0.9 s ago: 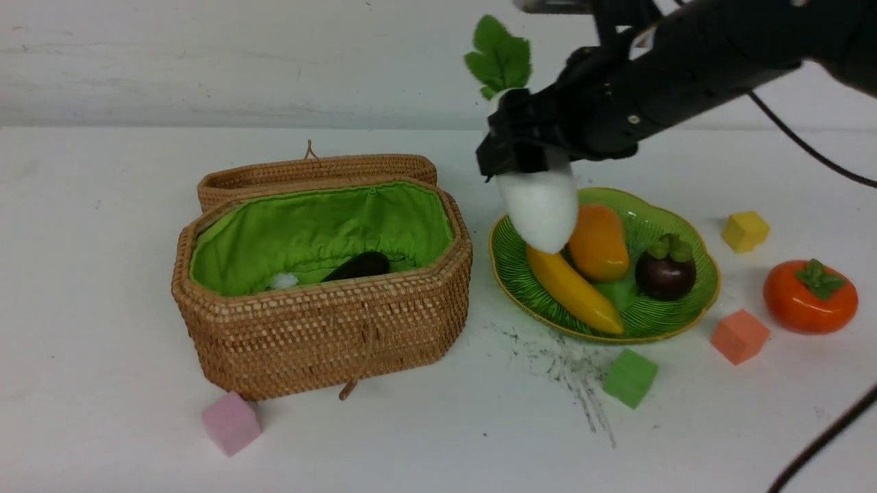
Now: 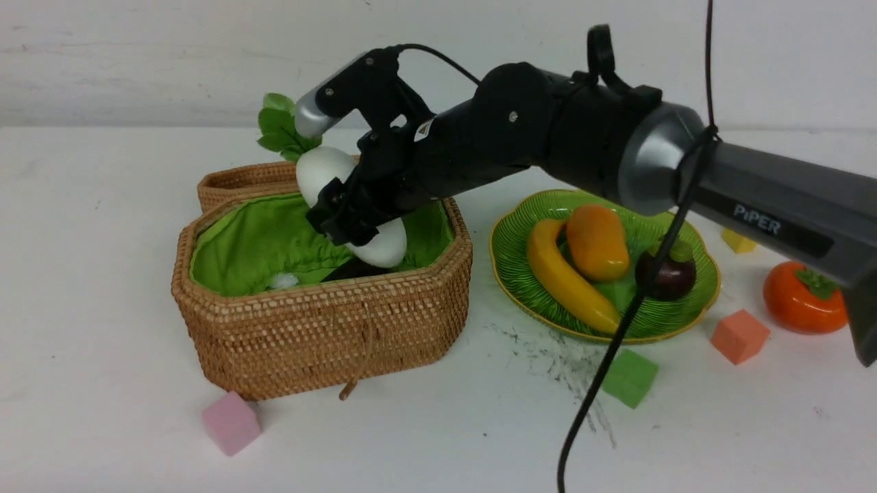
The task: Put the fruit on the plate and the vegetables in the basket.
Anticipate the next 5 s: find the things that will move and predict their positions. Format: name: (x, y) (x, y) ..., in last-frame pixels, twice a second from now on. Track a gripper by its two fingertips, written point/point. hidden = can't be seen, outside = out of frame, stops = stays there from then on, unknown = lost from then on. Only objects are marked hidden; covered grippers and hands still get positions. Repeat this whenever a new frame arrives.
white radish with green leaves: (345, 200) (353, 260) (363, 264) stops
orange persimmon: (810, 297) (810, 297) (809, 297) (807, 294) (802, 288) (796, 285) (758, 288) (656, 264) (632, 277) (641, 297) (641, 297)
robot's right gripper: (316, 220)/(355, 181) (458, 154)/(506, 113) (784, 246)/(846, 259) (797, 242)/(854, 270) (814, 278)/(865, 314) (798, 272)/(835, 298) (789, 265)/(825, 288) (644, 252)/(675, 266) (629, 255)/(663, 271) (652, 231)/(704, 246) (694, 179)/(744, 190)

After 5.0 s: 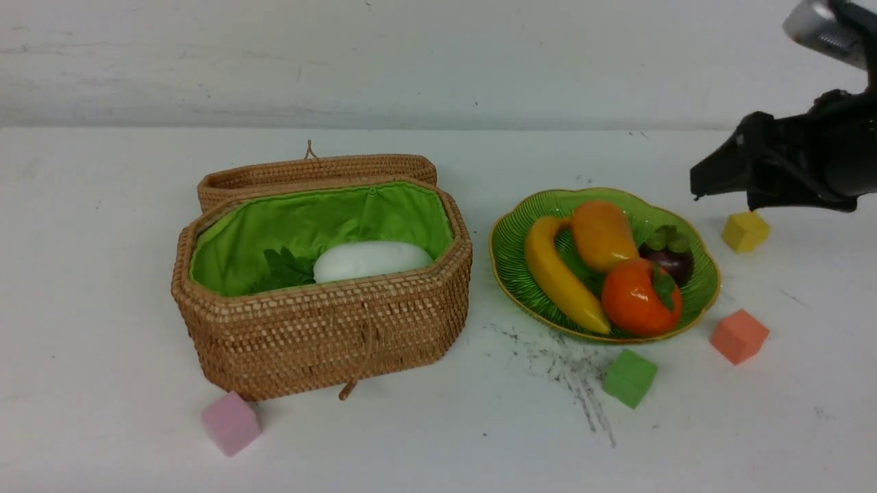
robot's right gripper: (694, 179)/(744, 190) (826, 280)/(826, 280) (866, 352)/(866, 352) (845, 369)/(846, 368) outside outside outside stops

